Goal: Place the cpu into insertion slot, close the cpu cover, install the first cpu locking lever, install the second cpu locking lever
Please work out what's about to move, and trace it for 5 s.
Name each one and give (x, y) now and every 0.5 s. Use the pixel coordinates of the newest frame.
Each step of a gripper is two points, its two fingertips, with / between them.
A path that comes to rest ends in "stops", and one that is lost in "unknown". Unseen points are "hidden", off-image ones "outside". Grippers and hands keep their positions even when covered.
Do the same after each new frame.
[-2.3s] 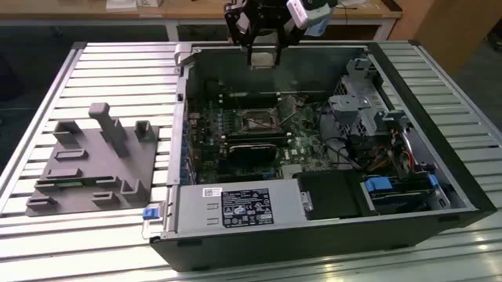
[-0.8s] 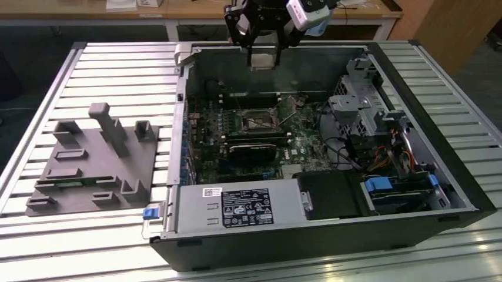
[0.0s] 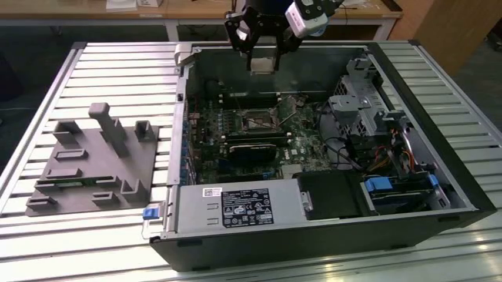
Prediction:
silver square CPU: (262, 67) (261, 70) (261, 72) (261, 75) (261, 77) (261, 80) (260, 82) (260, 85) (260, 88) (260, 91) (259, 93)
gripper: (273, 76)/(251, 76) (273, 78)/(250, 79) (272, 81)/(250, 82) (272, 84)/(250, 84) (271, 87)/(250, 87) (271, 89)/(250, 89) (271, 91)/(250, 91) (270, 93)/(250, 93) (270, 95)/(249, 96) (270, 97)/(249, 98) (269, 100)/(249, 100)

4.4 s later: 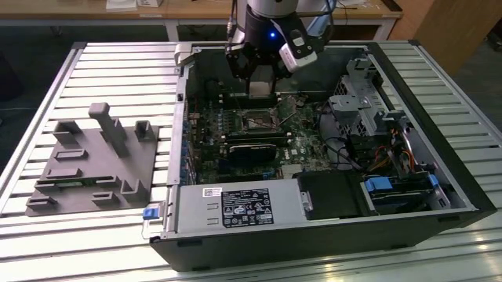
silver square CPU: (260, 90) (259, 93) (259, 96) (259, 98) (259, 101) stops
gripper: (270, 97)/(249, 97) (269, 99)/(249, 100) (269, 102)/(249, 102) (269, 104)/(249, 105) (268, 107)/(249, 108) (268, 110)/(249, 110) stops

